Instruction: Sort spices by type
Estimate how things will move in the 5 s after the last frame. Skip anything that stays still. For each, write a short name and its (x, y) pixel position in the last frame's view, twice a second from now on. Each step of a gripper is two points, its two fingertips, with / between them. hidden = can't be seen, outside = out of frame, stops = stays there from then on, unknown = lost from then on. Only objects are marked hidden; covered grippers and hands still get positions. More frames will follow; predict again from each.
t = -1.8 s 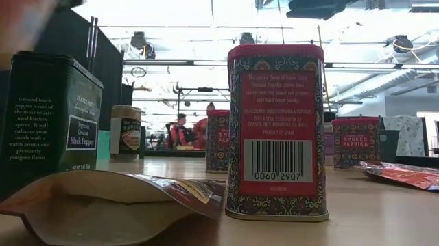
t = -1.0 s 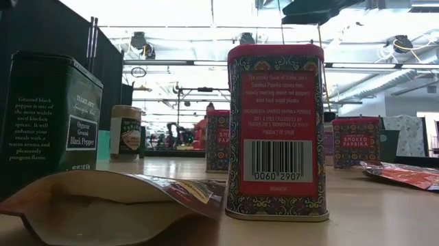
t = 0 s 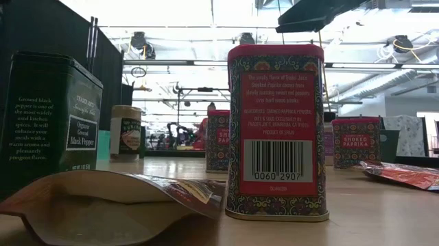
robot's left gripper: outside outside outside (4, 27)/outside (103, 26)/(101, 10) (129, 33)/(127, 28) (133, 31)/(135, 31) (129, 32)/(132, 35) stops
robot's right gripper: (277, 22)/(276, 30) (277, 21)/(276, 31) (271, 5)/(272, 17) outside/(268, 3) (272, 4)/(274, 19) (264, 12)/(268, 24) (265, 16)/(263, 33) (250, 38)/(243, 54) (224, 34)/(223, 54) (223, 40)/(225, 63) (224, 85)/(227, 96)

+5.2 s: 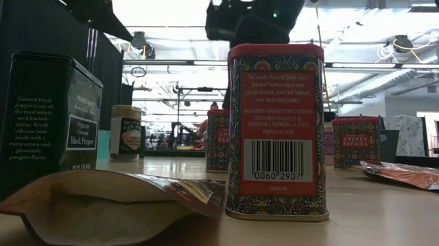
red smoked paprika tin: (226, 141) (226, 141) (222, 140) (200, 93) (273, 44) (331, 4) hidden hidden hidden hidden hidden
robot's left gripper: (127, 30)/(131, 35) (127, 30)/(131, 35) (127, 30)/(131, 35) (127, 30)/(131, 34) (131, 27)/(137, 28) (131, 27)/(137, 29) (131, 25)/(137, 27) (129, 17)/(137, 22) (128, 17)/(138, 23) stops
robot's right gripper: (226, 109)/(228, 112) (227, 121)/(228, 122) (219, 117)/(221, 120) (194, 66)/(196, 72) (250, 9)/(239, 19) outside outside outside outside outside outside

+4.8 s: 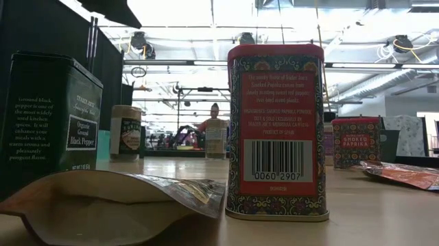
robot's left gripper: (129, 17)/(140, 22) (130, 16)/(140, 21) (132, 18)/(143, 20) (133, 18)/(143, 20) (133, 18)/(143, 20) (151, 21)/(157, 12) (188, 6)/outside (220, 4)/outside (256, 35)/(262, 14) (266, 55)/(276, 37) (267, 53)/(277, 33)

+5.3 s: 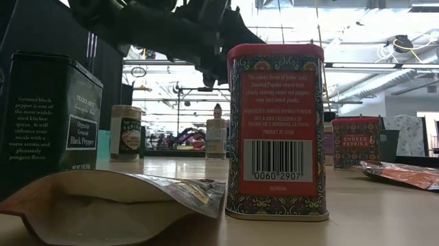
robot's left gripper: (271, 67)/(283, 50) (279, 81)/(293, 68) (280, 83)/(293, 69) (300, 50)/(315, 35) (293, 68)/(302, 61) (287, 83)/(301, 73) (290, 104)/(305, 96) (290, 107)/(301, 103) (288, 63)/(299, 54) outside outside
robot's right gripper: outside outside outside (312, 0)/(322, 5) outside outside/(302, 7) outside/(305, 7) outside/(305, 7) outside/(305, 7) (294, 0)/(297, 12) outside/(288, 13)

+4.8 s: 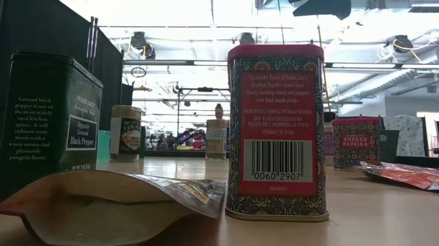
robot's right gripper: (289, 2)/(293, 14) outside/(277, 12) outside/(273, 11) outside/(273, 11) outside/(273, 11) outside/(273, 11) (266, 2)/(273, 14) (262, 9)/(269, 20) stops

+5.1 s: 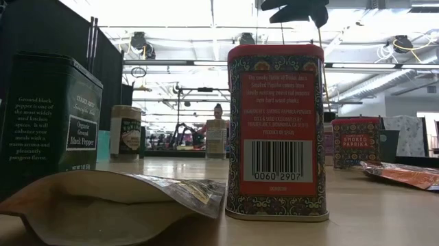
robot's right gripper: (262, 9)/(269, 20) (262, 9)/(269, 20) (262, 9)/(269, 21) (262, 9)/(269, 20) (262, 9)/(269, 20) (262, 10)/(269, 20) (263, 10)/(269, 21) (263, 10)/(269, 21) (263, 10)/(269, 21) (263, 10)/(269, 21) (263, 21)/(270, 30)

